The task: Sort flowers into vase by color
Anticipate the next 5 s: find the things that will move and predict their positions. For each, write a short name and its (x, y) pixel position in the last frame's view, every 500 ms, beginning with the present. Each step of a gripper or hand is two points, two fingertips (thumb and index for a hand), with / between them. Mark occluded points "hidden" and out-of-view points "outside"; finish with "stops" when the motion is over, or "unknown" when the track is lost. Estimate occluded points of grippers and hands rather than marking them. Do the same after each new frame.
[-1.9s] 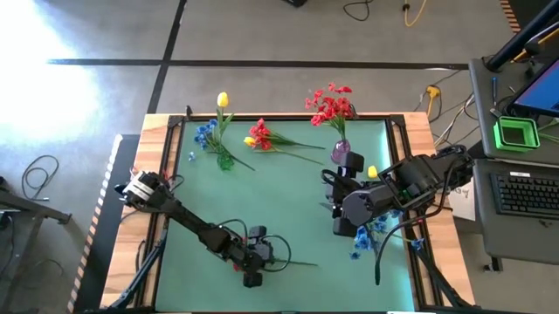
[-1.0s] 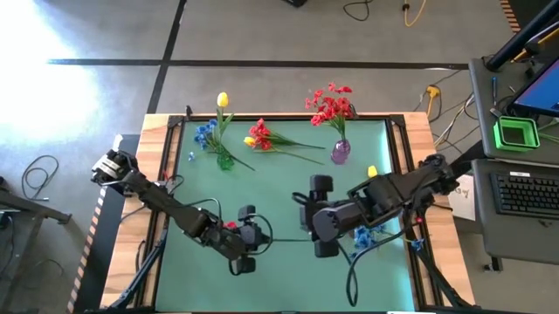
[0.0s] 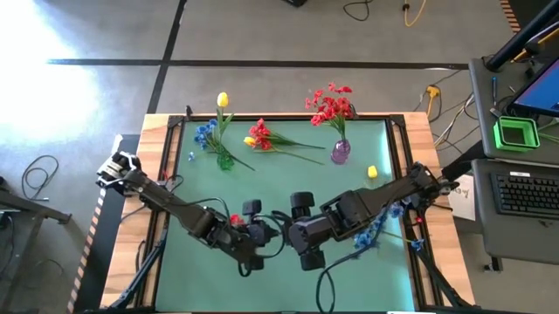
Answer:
red flower bunch: (259, 232) (255, 233) (251, 232) (248, 230) (246, 229) (248, 229) (248, 229) (254, 215) (261, 176) (252, 187) (250, 191)
robot's left gripper: (276, 232)/(276, 232) (270, 234)/(270, 234) (264, 237)/(264, 237) (264, 235)/(264, 235) (264, 232)/(264, 232) (265, 229)/(265, 235) (261, 219)/(260, 235) (234, 215)/(237, 231) (230, 219)/(233, 235) (261, 229)/(263, 246) (269, 187)/(272, 205)
robot's right gripper: (293, 242)/(290, 225) (284, 242)/(284, 227) (282, 239)/(282, 227) (282, 238)/(282, 228) (282, 238)/(282, 228) (282, 233)/(282, 233) (289, 234)/(289, 234) (301, 215)/(301, 215) (311, 183)/(311, 183) (296, 194)/(296, 194) (289, 198)/(289, 198)

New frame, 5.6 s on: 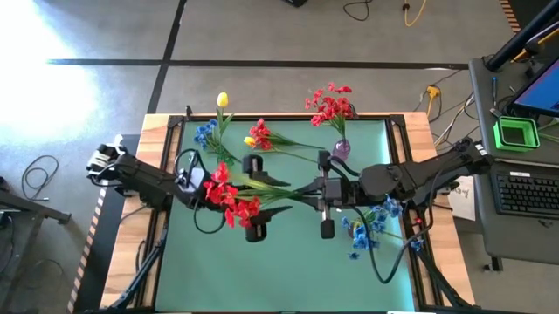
red flower bunch: (246, 195) (252, 191) (259, 187) (272, 188) (287, 178) (321, 148) (368, 105) (371, 105) (372, 103) (370, 102) (368, 103)
human hand: outside outside outside outside (17, 129)/(36, 134) (76, 90)/(92, 96) (175, 24)/(184, 31) (258, 34)/(264, 41) (338, 30)/(342, 36) outside outside
robot's left gripper: (292, 185)/(293, 204) (297, 192)/(297, 193) (286, 189)/(286, 189) (297, 195)/(297, 195) (300, 194)/(301, 196) (287, 180)/(289, 197) (271, 184)/(272, 199) (240, 172)/(241, 187) (225, 155)/(229, 169) (218, 143)/(225, 155) (216, 141)/(224, 152)
robot's right gripper: (288, 195)/(288, 195) (288, 195)/(288, 193) (298, 198)/(298, 183) (284, 207)/(285, 189) (284, 193)/(284, 192) (313, 147)/(314, 147) (351, 113)/(352, 113) (348, 117)/(349, 117) (357, 109)/(358, 108) stops

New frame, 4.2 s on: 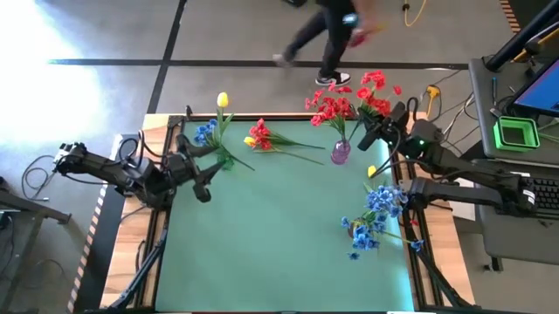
red flower bunch: (372, 101) (369, 102) (366, 103) (361, 104) (356, 105) (349, 104) (343, 104) (337, 104) stops
robot's right gripper: (358, 108)/(358, 108) (358, 108)/(358, 108) (353, 110)/(353, 110) (351, 111)/(352, 111) (349, 114)/(351, 112) (349, 119)/(356, 114) (350, 119)/(357, 113) (350, 114)/(358, 108) (346, 118)/(356, 112) (337, 117)/(347, 108) (338, 113)/(343, 109)

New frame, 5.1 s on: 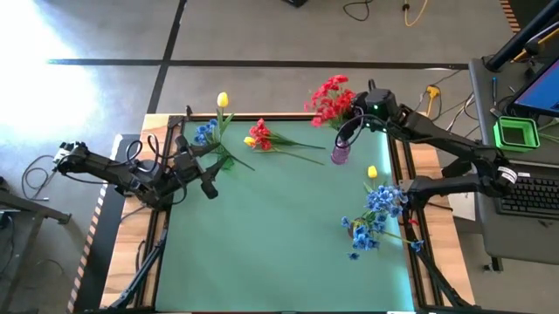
red flower bunch: (335, 105) (340, 106) (346, 108) stops
robot's left gripper: (222, 145)/(229, 157) (222, 146)/(229, 157) (222, 146)/(229, 157) (222, 146)/(229, 157) (222, 146)/(229, 157) (226, 149)/(233, 160) (241, 160)/(247, 172) (249, 163)/(253, 176) (253, 169)/(255, 181) (256, 174)/(256, 185) (270, 170)/(269, 180)
robot's right gripper: (339, 112)/(342, 110) (348, 111)/(348, 110) (351, 113)/(352, 113) (353, 121)/(354, 120) (352, 123)/(353, 122) (352, 130)/(359, 125) (356, 138)/(365, 132) (356, 138)/(365, 132) (356, 138)/(365, 132) (356, 138)/(366, 132) (364, 146)/(374, 142)

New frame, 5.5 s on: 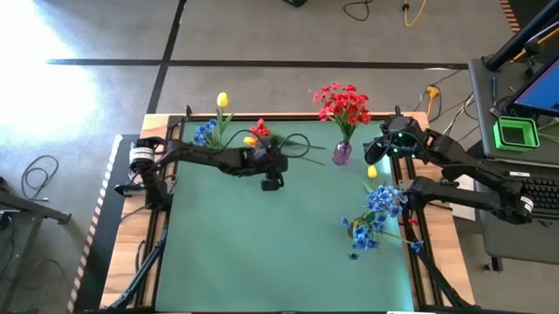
red flower bunch: (276, 137) (276, 137) (276, 137) (276, 137) (275, 138) (274, 143) (272, 153) stops
yellow tulip: (278, 150) (278, 150) (278, 150) (278, 150) (277, 152) (273, 162) (271, 175) stops
robot's left gripper: (282, 156)/(282, 167) (286, 154)/(286, 164) (285, 149)/(286, 159) (284, 151)/(285, 157) (281, 156)/(281, 157) (276, 165)/(276, 165) (273, 179)/(273, 179) (275, 178)/(275, 178) (276, 173)/(276, 173) (276, 171)/(276, 171) (264, 179)/(264, 179)
robot's right gripper: (364, 144)/(374, 139) (364, 143)/(373, 138) (363, 141)/(372, 137) (363, 141)/(372, 137) (363, 141)/(372, 137) (363, 140)/(372, 135) (363, 136)/(373, 131) (366, 131)/(375, 126) (365, 133)/(374, 127) (365, 132)/(373, 126) (362, 130)/(369, 122)

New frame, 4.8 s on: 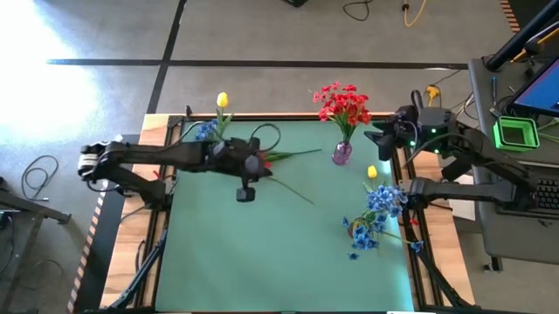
robot's left gripper: (270, 176)/(270, 176) (255, 191)/(255, 191) (239, 185)/(239, 185) stops
robot's right gripper: (364, 132)/(372, 125) (351, 135)/(356, 124) (338, 147)/(342, 133) (320, 162)/(325, 148) (309, 168)/(314, 152) (304, 175)/(310, 159) (299, 184)/(303, 168) (299, 181)/(304, 166) (305, 173)/(310, 159) (302, 172)/(304, 160) (296, 174)/(298, 165)

